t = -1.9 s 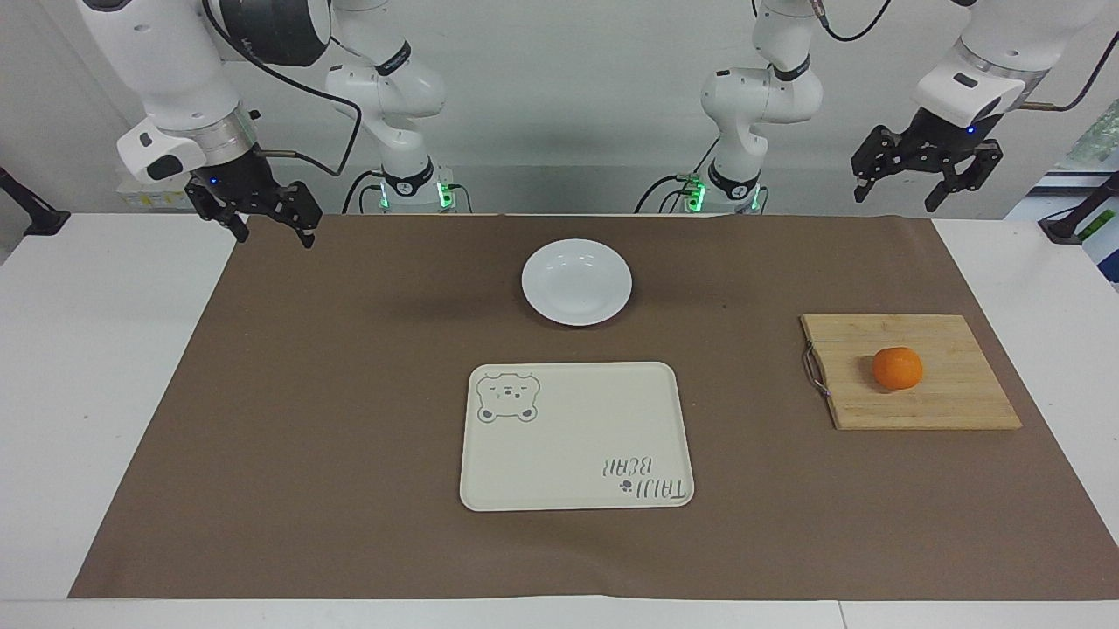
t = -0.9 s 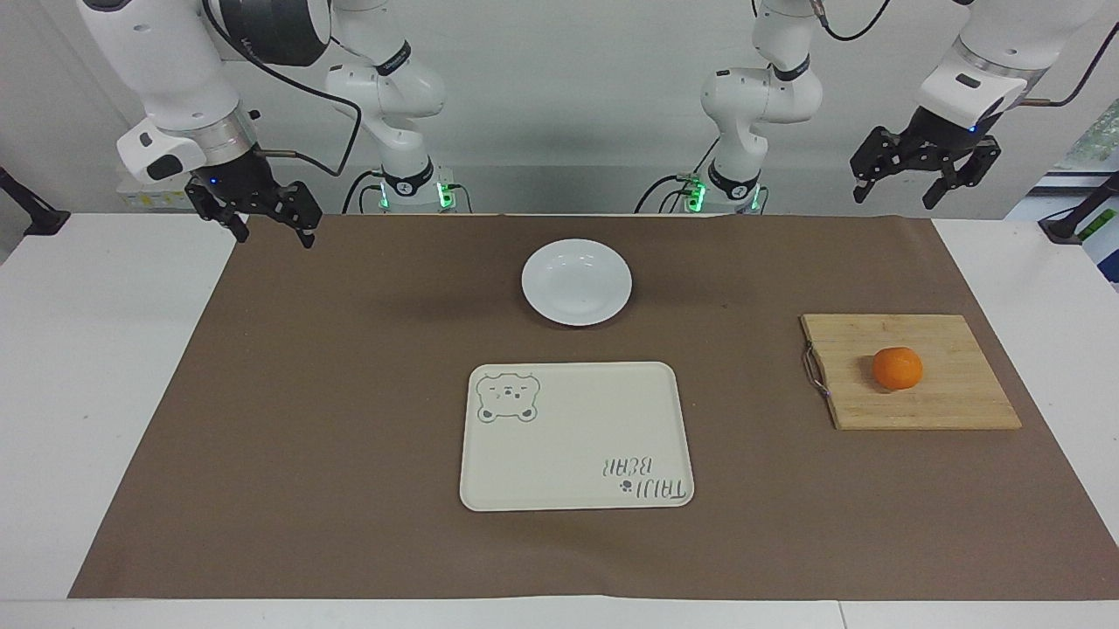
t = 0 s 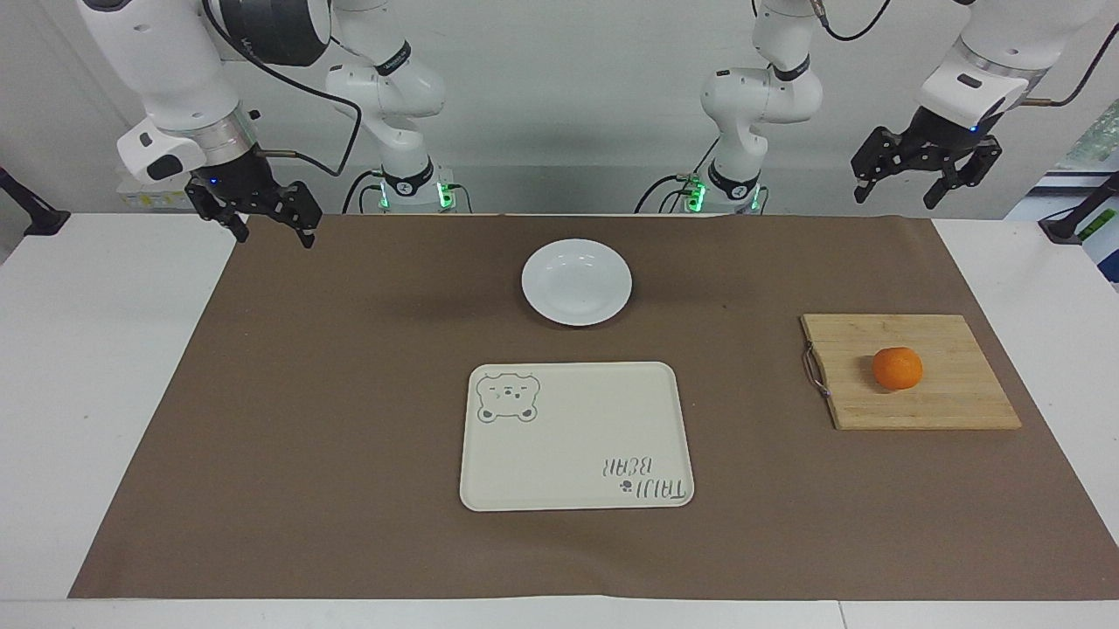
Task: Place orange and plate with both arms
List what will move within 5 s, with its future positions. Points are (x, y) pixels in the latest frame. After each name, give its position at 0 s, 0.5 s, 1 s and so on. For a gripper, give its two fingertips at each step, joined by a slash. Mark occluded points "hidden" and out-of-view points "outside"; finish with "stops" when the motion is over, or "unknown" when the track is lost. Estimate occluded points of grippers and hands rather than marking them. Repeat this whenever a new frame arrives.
robot's left gripper: (864, 197)/(929, 202) (864, 197)/(929, 202) (864, 197)/(929, 202) (864, 197)/(929, 202) (864, 197)/(929, 202) (858, 197)/(923, 202) (887, 214)/(954, 220) (909, 283)/(971, 293) (898, 345)/(954, 355) (880, 363)/(930, 370) (880, 367)/(928, 372)

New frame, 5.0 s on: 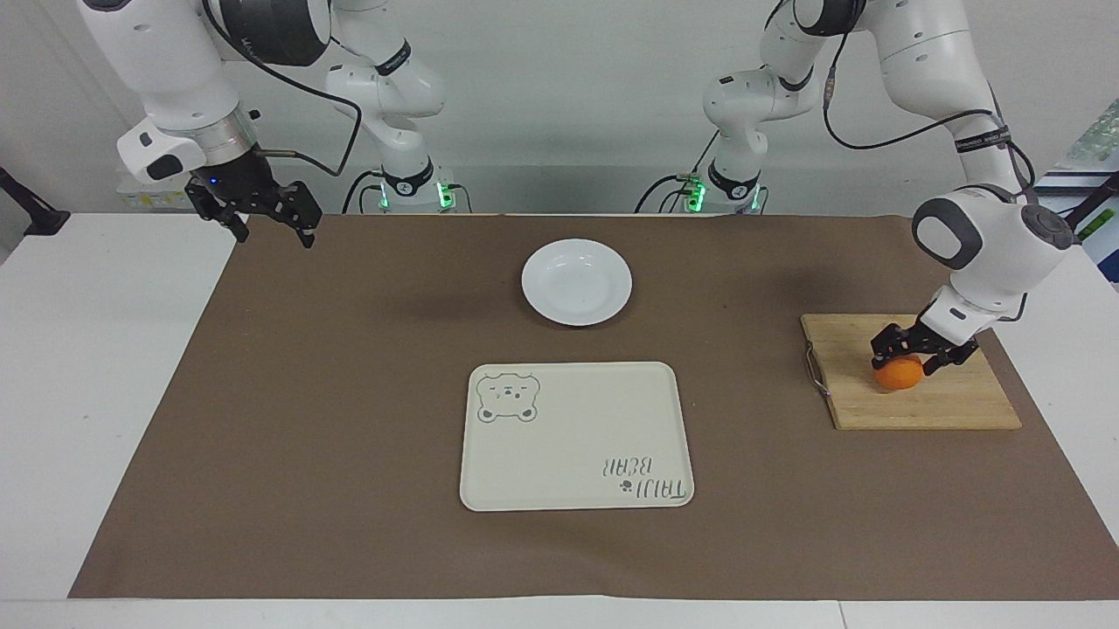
orange: (897, 369) (897, 369) (902, 363) (817, 334) (683, 303) (598, 275) (584, 278) stops
robot's left gripper: (880, 367)/(928, 372) (876, 370)/(915, 373) (880, 364)/(921, 368) (802, 329)/(845, 340) (656, 303)/(698, 313) (574, 270)/(610, 282) (565, 277)/(599, 288) (562, 277)/(604, 289) (589, 298)/(635, 309) (702, 316)/(756, 329) (808, 263)/(870, 277)
robot's right gripper: (246, 237)/(307, 242) (246, 237)/(307, 242) (246, 237)/(307, 242) (246, 237)/(307, 242) (246, 237)/(307, 242) (246, 237)/(307, 242) (246, 237)/(307, 242) (243, 237)/(304, 242) (247, 237)/(309, 242) (349, 260)/(402, 256) (435, 273)/(477, 263)

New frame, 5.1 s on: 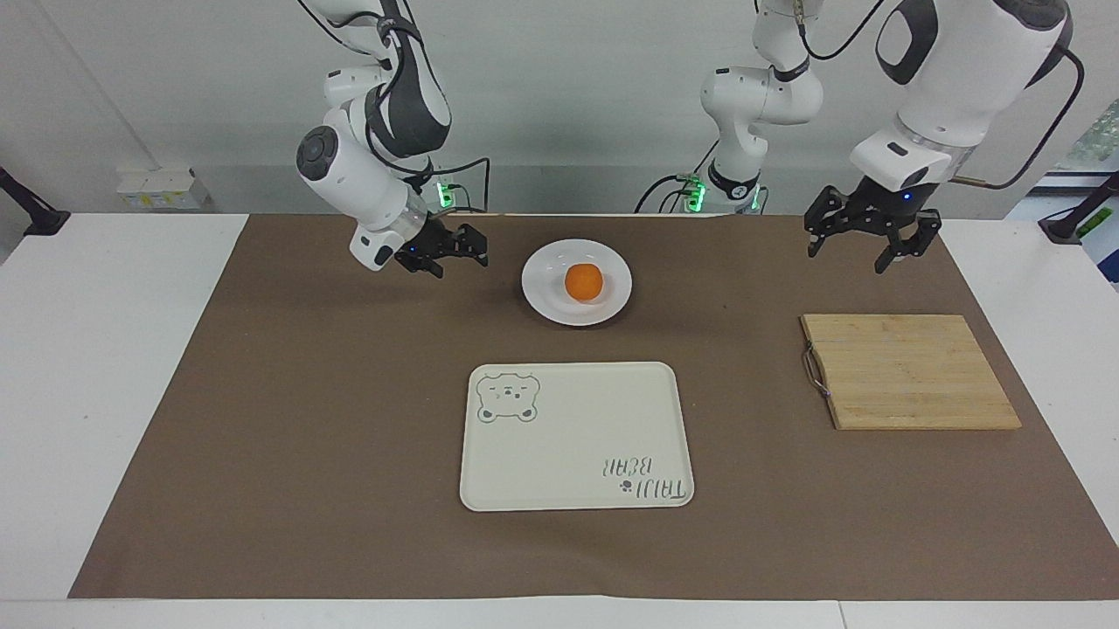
orange: (584, 281) (584, 281) (584, 281) (590, 282) (613, 285) (605, 295) (595, 310) (590, 344) (588, 403) (589, 432) (587, 433)
white plate: (577, 281) (577, 281) (577, 281) (582, 281) (590, 281) (592, 283) (586, 294) (582, 327) (580, 383) (577, 412) (575, 414)
robot's left gripper: (816, 254)/(879, 268) (853, 224)/(919, 238) (861, 225)/(929, 238) stops
robot's right gripper: (442, 273)/(484, 263) (479, 279)/(516, 269) (514, 281)/(547, 272) (531, 281)/(553, 275) (548, 281)/(561, 278) (562, 277)/(565, 277) (553, 291)/(556, 290) (542, 323)/(545, 321) (544, 381)/(547, 380) (527, 411)/(536, 410) (459, 425)/(496, 417)

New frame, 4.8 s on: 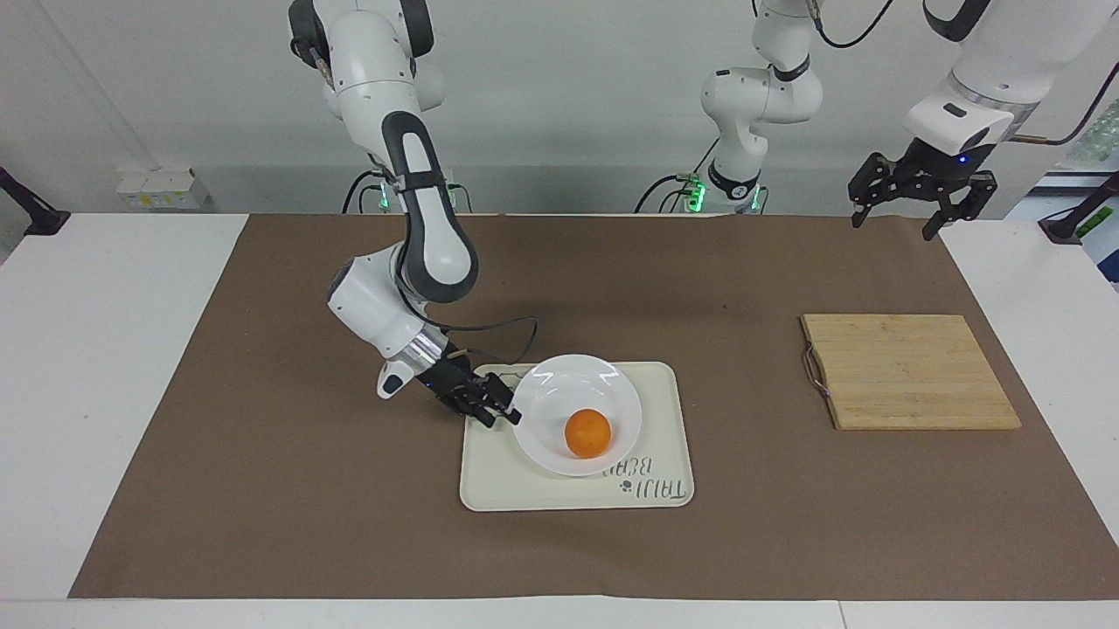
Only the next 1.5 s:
robot's right gripper: (492, 424)/(516, 420) (409, 423)/(454, 411) (287, 375)/(343, 364) (239, 300)/(302, 298)

